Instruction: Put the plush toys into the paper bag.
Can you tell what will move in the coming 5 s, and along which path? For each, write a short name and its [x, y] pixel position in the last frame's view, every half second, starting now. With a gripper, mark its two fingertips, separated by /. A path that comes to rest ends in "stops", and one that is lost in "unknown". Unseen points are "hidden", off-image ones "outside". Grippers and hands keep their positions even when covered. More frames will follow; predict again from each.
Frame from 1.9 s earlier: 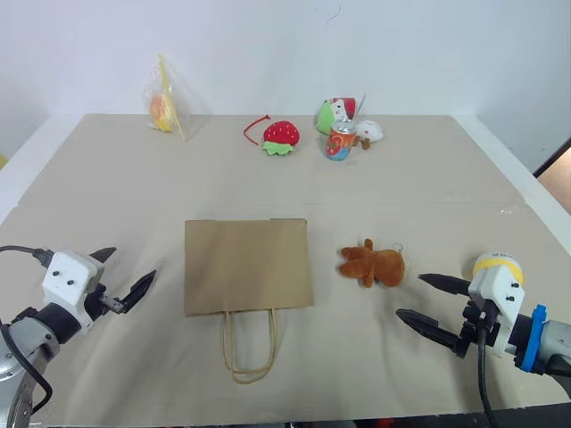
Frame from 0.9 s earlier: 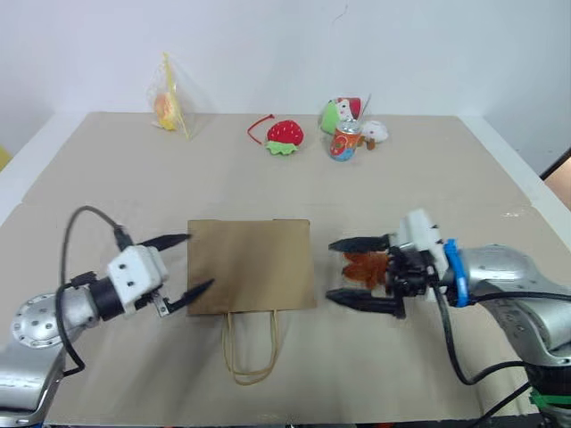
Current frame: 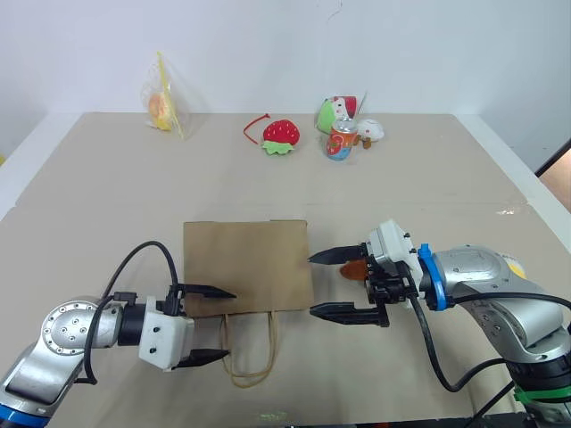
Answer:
brown paper bag: [248, 268] [248, 268] [248, 268] [250, 266] [251, 248] [252, 229] [252, 209] stops
left gripper: [237, 297]/[231, 352] [237, 300]/[230, 354] [257, 309]/[248, 361] [263, 327]/[260, 341] [260, 288]/[259, 293] [258, 240]/[258, 245] [255, 192]/[257, 196] [254, 193]/[255, 197] [251, 193]/[253, 197] [251, 192]/[253, 195] [252, 185]/[254, 188]
right gripper: [307, 259]/[309, 311] [308, 259]/[309, 310] [308, 257]/[308, 307] [309, 255]/[307, 305] [302, 250]/[301, 290] [292, 242]/[290, 264] [281, 235]/[280, 239] [274, 227]/[273, 232] [268, 222]/[268, 227] [259, 221]/[258, 226] [239, 213]/[238, 218]

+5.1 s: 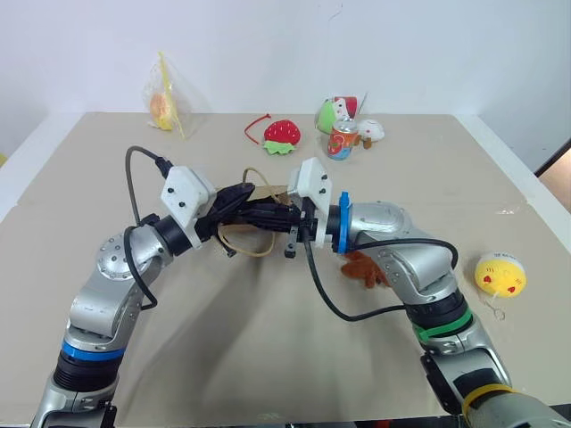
brown paper bag: [252, 210] [255, 211] [254, 226] [256, 235] [257, 235] [255, 229] [253, 228] [255, 231] [252, 222] [252, 220] [251, 218]
left gripper: [252, 184]/[254, 187] [254, 159]/[256, 163] [246, 189]/[248, 193] [242, 202]/[244, 207] [251, 175]/[253, 179] [253, 165]/[256, 169] [246, 160]/[249, 163] [243, 169]/[245, 172] [246, 178]/[249, 183] [249, 182]/[251, 187] [244, 179]/[247, 184]
right gripper: [236, 210]/[235, 215] [240, 224]/[239, 229] [245, 250]/[244, 255] [254, 260]/[252, 267] [255, 260]/[253, 267] [255, 260]/[253, 267] [255, 260]/[253, 267] [255, 259]/[252, 267] [318, 222]/[304, 253] [363, 244]/[352, 276] [372, 259]/[369, 267]

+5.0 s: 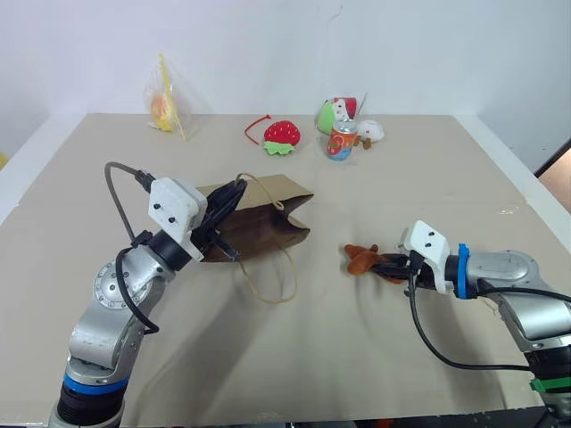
brown paper bag: [251, 218] [250, 215] [250, 215] [249, 211] [252, 218] [255, 215] [255, 218] [258, 220] [257, 220] [260, 212] [255, 207]
brown plush toy: [375, 263] [324, 228] [261, 231] [243, 225] [249, 218] [248, 226] [247, 230] [249, 232] [247, 231] [247, 222] hidden
round yellow plush toy: hidden [500, 275] [500, 275] [500, 275] [500, 275] [500, 275] [500, 275] [504, 277] [418, 248] [276, 225] [244, 214]
left gripper: [244, 179]/[247, 184] [241, 179]/[244, 183] [243, 177]/[245, 181] [249, 179]/[252, 183] [250, 173]/[252, 177] [252, 171]/[254, 175] [252, 178]/[255, 181] [256, 180]/[259, 184] [255, 173]/[258, 177] [251, 160]/[253, 164] [252, 161]/[254, 166]
right gripper: [372, 259]/[369, 267] [323, 224]/[320, 234] [265, 225]/[262, 235] [239, 224]/[236, 231] [243, 210]/[231, 235] [344, 200]/[330, 235] [467, 244]/[445, 257] [494, 264]/[486, 268] [406, 239]/[401, 243] [266, 220]/[260, 225] [232, 208]/[227, 211]

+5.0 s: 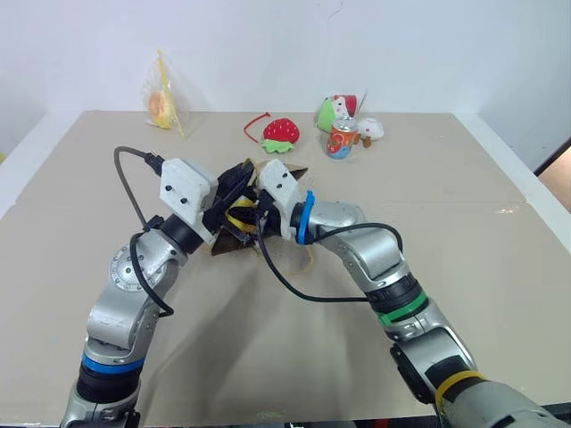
brown paper bag: [255, 207] [257, 210] [259, 212] [259, 214] [258, 215] [259, 213] [262, 211] [269, 210] [280, 219] [283, 222] [286, 223]
brown plush toy: hidden hidden [257, 218] [256, 220] [255, 220] [255, 218] [263, 215] [283, 212] hidden [296, 221] [298, 231]
round yellow plush toy: [244, 214] [241, 209] [243, 224] [244, 231] [242, 233] [242, 229] [247, 221] [261, 208] [269, 218] [271, 223] [273, 226]
left gripper: [252, 161]/[254, 166] [251, 163]/[253, 168] [253, 163]/[255, 168] [253, 162]/[256, 167] [252, 160]/[254, 164] [250, 158]/[253, 162] [250, 151]/[253, 155] [252, 133]/[254, 137] [260, 150]/[263, 154] [250, 152]/[271, 167] [246, 154]/[281, 188]
right gripper: [232, 208]/[227, 211] [241, 193]/[226, 217] [264, 195]/[253, 227] [299, 228]/[294, 272] [295, 265]/[301, 309] [290, 271]/[293, 294] [307, 244]/[306, 251] [335, 170]/[331, 178] [327, 160]/[324, 168] [313, 149]/[307, 193] [331, 152]/[329, 199]

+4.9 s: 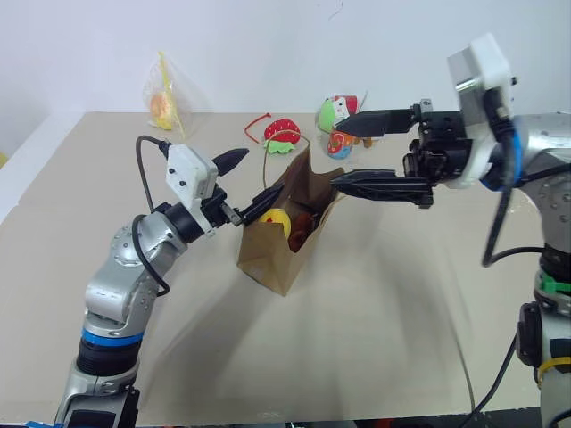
brown paper bag: [286, 223] [286, 223] [286, 223] [286, 223] [286, 223] [286, 220] [285, 220] [286, 218] [287, 220] [290, 230] [293, 240]
left gripper: [250, 150]/[285, 183] [233, 172]/[264, 210] [222, 203]/[252, 239] [228, 204]/[258, 241] [234, 204]/[263, 243] [236, 215]/[264, 254] [243, 212]/[273, 246] [244, 203]/[275, 230] [245, 205]/[268, 223] [245, 214]/[258, 226] [245, 224]/[248, 229]
right gripper: [333, 127]/[330, 183] [324, 254]/[324, 264] [285, 239]/[285, 244] [288, 245]/[287, 251] [290, 251]/[289, 257] [275, 241]/[275, 245] [273, 240]/[272, 244] [275, 241]/[274, 246] [284, 234]/[283, 241] [330, 186]/[326, 206] [375, 138]/[370, 172]

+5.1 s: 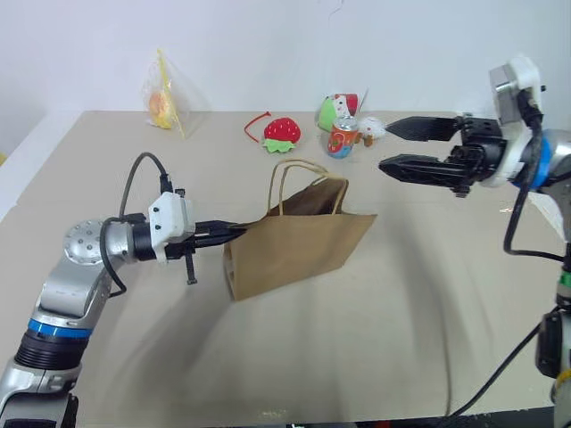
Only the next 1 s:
brown paper bag: [294, 242] [308, 270] [301, 271]
left gripper: [244, 226]/[246, 230] [252, 246]/[252, 250] [244, 226]/[244, 260]
right gripper: [385, 128]/[378, 165] [363, 185]/[373, 235] [361, 185]/[371, 236]

